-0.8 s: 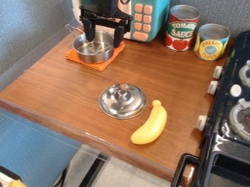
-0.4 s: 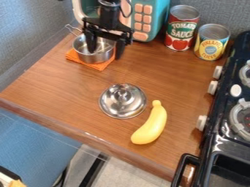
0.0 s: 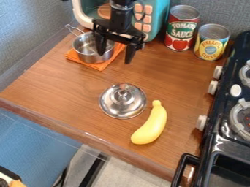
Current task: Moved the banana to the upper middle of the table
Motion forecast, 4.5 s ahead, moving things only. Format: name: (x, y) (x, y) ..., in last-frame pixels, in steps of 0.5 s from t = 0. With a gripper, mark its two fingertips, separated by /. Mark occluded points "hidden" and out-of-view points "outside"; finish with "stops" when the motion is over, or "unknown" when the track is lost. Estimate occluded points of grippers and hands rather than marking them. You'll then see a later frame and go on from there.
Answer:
yellow toy banana: (152, 125) (152, 125) (152, 125) (154, 126) (161, 130) (168, 96) (167, 73) (155, 68) (143, 62) (143, 62)
black robot gripper: (101, 55)/(127, 64) (138, 74)/(167, 87) (145, 100)/(175, 116) (146, 120)/(175, 138) (151, 130)/(172, 144) (158, 97)/(179, 109) (158, 76)/(178, 85) (146, 70)/(166, 77) (134, 65)/(154, 70) (134, 59)/(160, 65)

